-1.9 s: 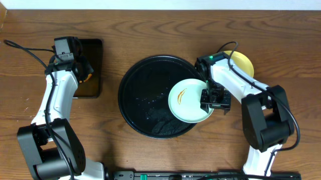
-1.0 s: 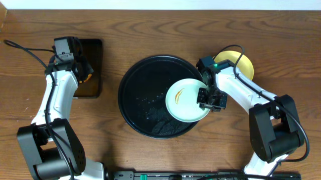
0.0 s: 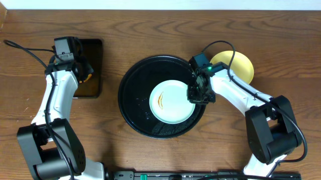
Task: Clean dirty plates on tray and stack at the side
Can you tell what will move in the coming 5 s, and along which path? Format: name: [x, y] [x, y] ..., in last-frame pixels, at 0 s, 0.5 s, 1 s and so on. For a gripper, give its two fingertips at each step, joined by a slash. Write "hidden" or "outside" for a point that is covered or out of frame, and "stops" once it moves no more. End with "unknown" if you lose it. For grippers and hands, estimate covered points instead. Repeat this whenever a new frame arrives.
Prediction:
pale green plate: [173, 102] [171, 102] [166, 94] [161, 88] [160, 87] stops
orange and green sponge: [83, 73] [85, 72] [103, 69] [122, 71] [136, 77] [146, 82] [151, 84] [154, 85] [139, 82] [141, 85] [144, 87]
robot's left gripper: [78, 70]/[79, 70] [79, 70]/[80, 70] [99, 66]/[99, 66] [124, 65]/[125, 65] [136, 75]/[137, 75] [153, 82]/[153, 82] [156, 82]/[157, 82] [149, 85]/[150, 85] [136, 79]/[137, 79] [160, 82]/[161, 82] [155, 90]/[155, 89]
robot's right gripper: [193, 101]/[196, 102] [192, 104]/[194, 104] [185, 93]/[185, 93] [182, 85]/[182, 85] stops

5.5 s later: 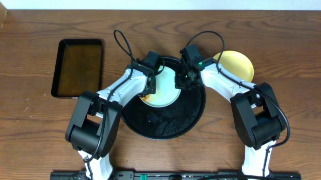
orange and green sponge: [146, 90] hidden hidden hidden [141, 84] [139, 79] [152, 91] [143, 89] [141, 75] [143, 64] [154, 79]
robot's left gripper: [139, 89]/[140, 89] [137, 76]/[138, 76] [158, 82]/[159, 82] [147, 82]/[147, 82] [134, 82]/[135, 82] [137, 76]/[138, 76] [151, 90]/[152, 90] [138, 86]/[139, 86] [139, 73]/[140, 73] [137, 57]/[138, 57] [155, 83]/[156, 83]

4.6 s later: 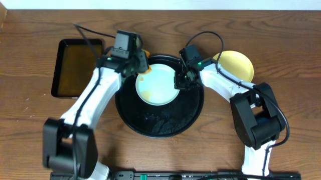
pale green plate: [157, 84] [159, 84] [159, 85] [159, 85] [159, 86] [159, 86] [158, 87] [157, 87] [162, 87] [167, 78] [164, 63]
orange and green sponge: [144, 62] [156, 84] hidden hidden hidden [154, 93] [145, 88] [130, 82] hidden [74, 69] [78, 75]
robot's left gripper: [142, 62]/[143, 62] [156, 83]/[157, 83] [150, 80]/[151, 80] [140, 77]/[140, 77] [126, 64]/[127, 64] [153, 85]/[154, 85] [139, 92]/[140, 92] [123, 77]/[124, 77] [91, 59]/[92, 59] [69, 66]/[70, 66] [74, 73]/[75, 72]
robot's right gripper: [179, 86]/[179, 86] [179, 86]/[179, 86] [179, 86]/[179, 86] [179, 85]/[179, 85] [179, 86]/[179, 86] [179, 86]/[179, 86] [179, 86]/[179, 86] [178, 87]/[178, 87] [184, 83]/[184, 83] [185, 67]/[185, 67] [178, 57]/[178, 57]

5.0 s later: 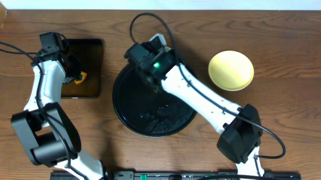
pale green plate: [164, 63] [158, 63] [156, 62] [166, 60] [173, 60] [168, 63] [169, 59] [164, 57] [214, 46] [233, 62] [230, 70]
robot's right gripper: [178, 57]/[178, 57] [160, 51]/[160, 51] [156, 51]/[156, 51] [165, 62]/[165, 62] [194, 45]/[194, 45] [174, 49]/[174, 49] [169, 43]/[169, 43] [172, 52]/[172, 52] [244, 44]/[244, 44] [255, 66]/[256, 66] [237, 71]/[246, 75]

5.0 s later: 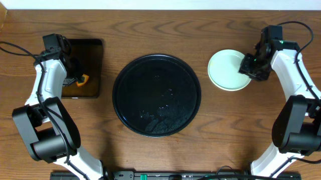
orange and green sponge: [80, 76] [77, 67] [74, 71] stops
robot's left gripper: [76, 75]/[77, 74] [72, 66]/[77, 62] [67, 67]/[81, 57] [61, 74]/[79, 61] [63, 78]/[81, 65] stops
robot's right gripper: [237, 71]/[246, 75] [198, 74]/[207, 76] [183, 72]/[193, 72] [205, 87]/[220, 84] [220, 116]/[251, 110] [220, 115]/[251, 111] [219, 101]/[251, 96] [227, 105]/[254, 103] [231, 108]/[259, 103] [238, 100]/[267, 98] [240, 101]/[268, 102]

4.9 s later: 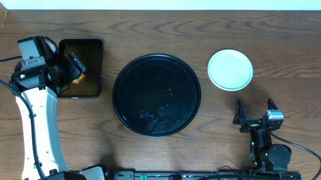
robot's left gripper: [63, 78]/[81, 64] [63, 78]/[81, 64] [63, 78]/[81, 64] [63, 78]/[81, 64] [63, 78]/[81, 64] [63, 78]/[81, 65] [69, 101]/[88, 89] [80, 122]/[101, 110] [90, 113]/[112, 107] [89, 107]/[113, 104] [88, 103]/[113, 101]
robot's right gripper: [239, 100]/[267, 99] [245, 101]/[274, 103] [247, 101]/[276, 104] stops

